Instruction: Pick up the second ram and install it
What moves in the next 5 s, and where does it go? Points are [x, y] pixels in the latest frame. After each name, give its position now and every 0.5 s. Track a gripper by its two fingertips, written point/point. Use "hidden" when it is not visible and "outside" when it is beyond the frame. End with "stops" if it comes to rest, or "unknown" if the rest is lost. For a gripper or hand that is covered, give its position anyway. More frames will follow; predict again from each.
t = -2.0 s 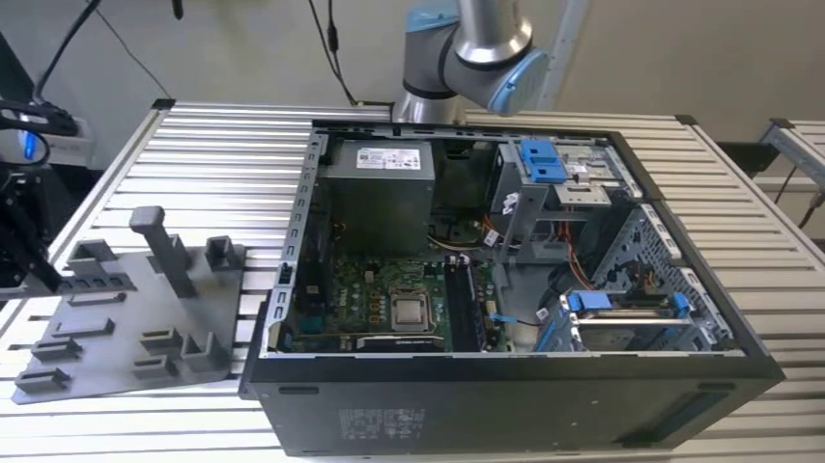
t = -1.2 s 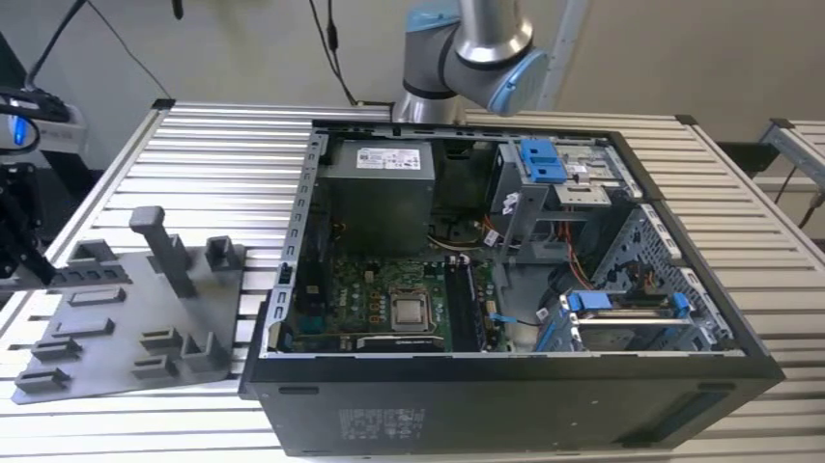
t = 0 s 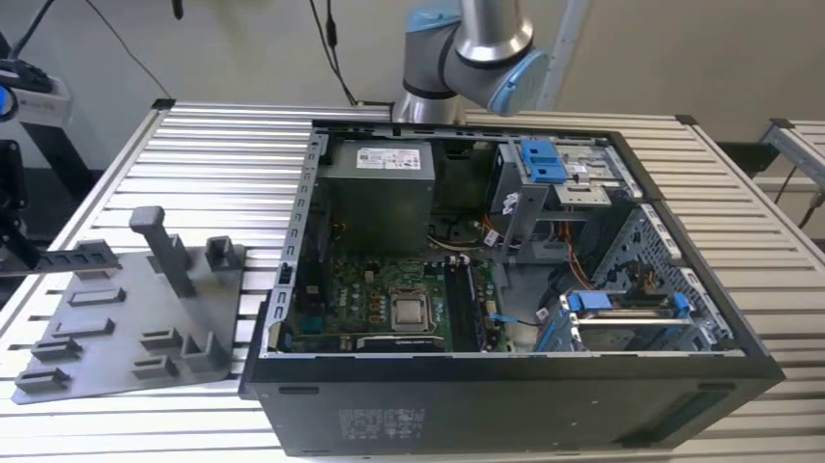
RAM stick: [39, 262] [32, 253] [25, 245] [19, 240] [17, 238] [21, 237] [31, 237] [43, 237] [57, 237] [70, 238] [84, 238]
gripper: [30, 257]/[28, 261] [22, 250]/[20, 254] [13, 242]/[11, 247] [6, 236]/[3, 241] [6, 236]/[3, 240] [12, 236]/[10, 240] [23, 235]/[21, 240] [35, 235]/[33, 239] [51, 234]/[49, 238] [66, 233]/[64, 238] [79, 233]/[78, 237]

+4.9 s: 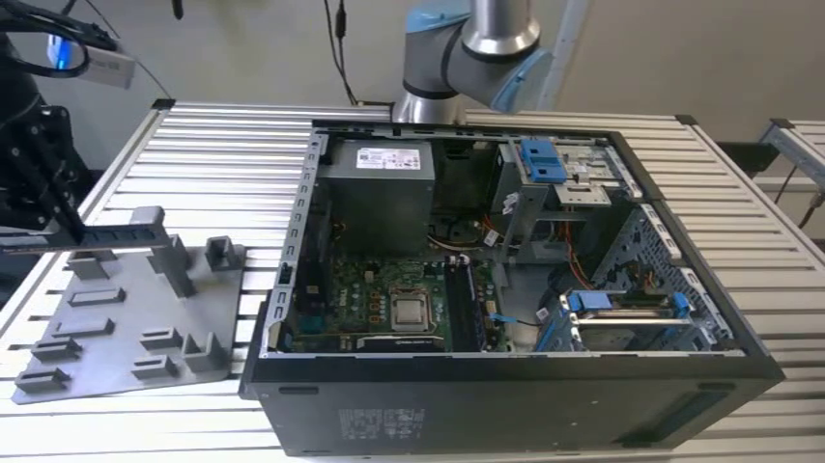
RAM stick: [81, 238] [96, 238] [113, 238] [121, 236] [128, 234] [136, 233] [149, 233] [159, 233] [167, 233] [173, 233] [177, 233]
gripper: [76, 233]/[75, 237] [94, 232]/[93, 237] [111, 231]/[110, 236] [122, 230]/[121, 234] [118, 225]/[116, 229] [133, 224]/[132, 229] [145, 224]/[144, 228] [152, 224]/[151, 228] [167, 223]/[166, 228] stops

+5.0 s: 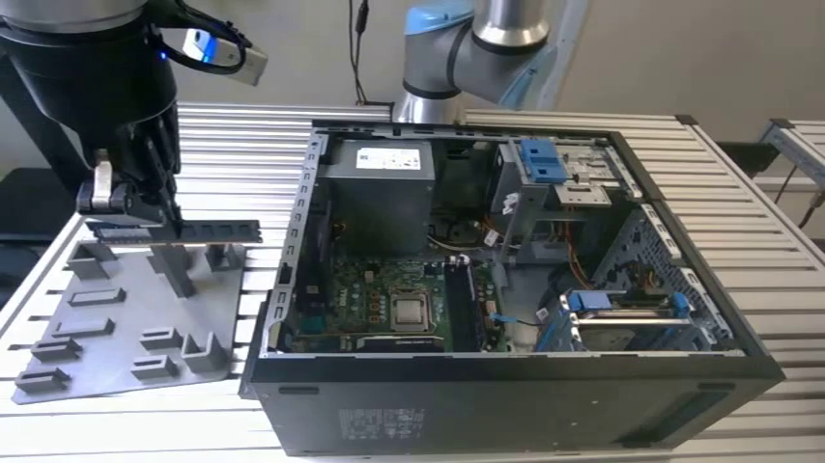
RAM stick: [177, 233] [181, 233] [188, 233] [196, 233] [206, 233] [215, 233] [224, 233] [234, 233] [243, 233] [253, 233] [266, 233]
gripper: [172, 223]/[171, 227] [176, 223]/[175, 227] [182, 223]/[181, 227] [195, 222]/[194, 227] [203, 222]/[203, 226] [213, 222]/[213, 226] [224, 221]/[223, 226] [234, 221]/[234, 225] [243, 221]/[243, 225] [254, 220]/[254, 224] [267, 220]/[266, 224]

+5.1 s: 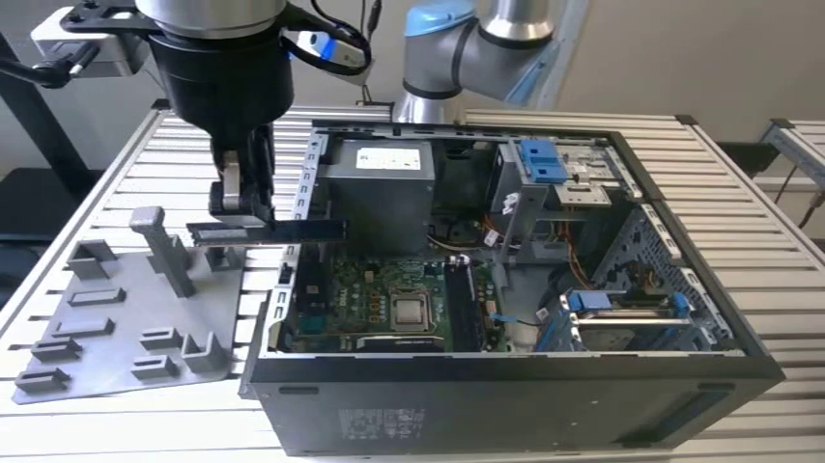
RAM stick: [268, 233] [284, 233] [301, 233] [318, 233] [334, 233] [350, 233] [366, 233] [384, 233] [400, 233] [408, 234] [419, 235]
gripper: [270, 219]/[269, 224] [286, 219]/[286, 223] [302, 218]/[302, 222] [319, 217]/[319, 222] [335, 217]/[335, 221] [350, 217]/[351, 221] [368, 217]/[368, 221] [386, 216]/[387, 220] [401, 216]/[401, 220] [409, 217]/[410, 221] [418, 217]/[418, 221]

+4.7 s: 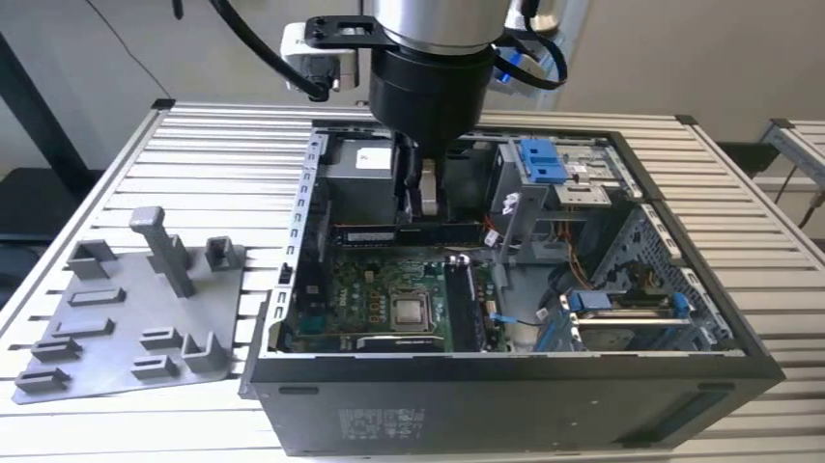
RAM stick: [411, 234] [425, 235] [439, 236] [452, 236] [468, 237] [483, 237] [494, 237] [496, 234] [495, 230] [494, 227] [490, 215]
gripper: [413, 217]/[414, 221] [421, 217]/[422, 221] [437, 217]/[438, 221] [455, 216]/[455, 220] [471, 216]/[472, 220] [487, 215]/[488, 219] [497, 215]/[498, 219] [497, 215]/[498, 219] [497, 214]/[498, 218] [494, 204]/[495, 208] [490, 189]/[491, 192]

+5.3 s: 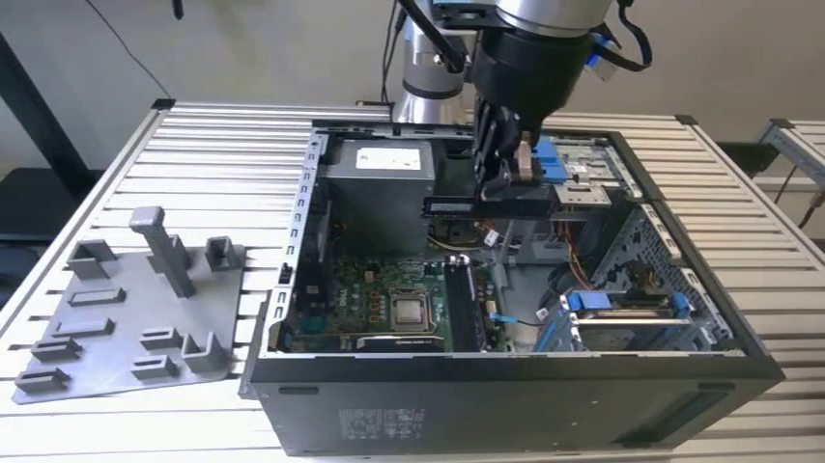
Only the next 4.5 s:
RAM stick: [487, 207] [484, 192] [481, 182] [480, 174] stops
gripper: [488, 179]/[489, 183] [484, 164]/[485, 167] [481, 152]/[482, 155] [479, 144]/[480, 147] stops

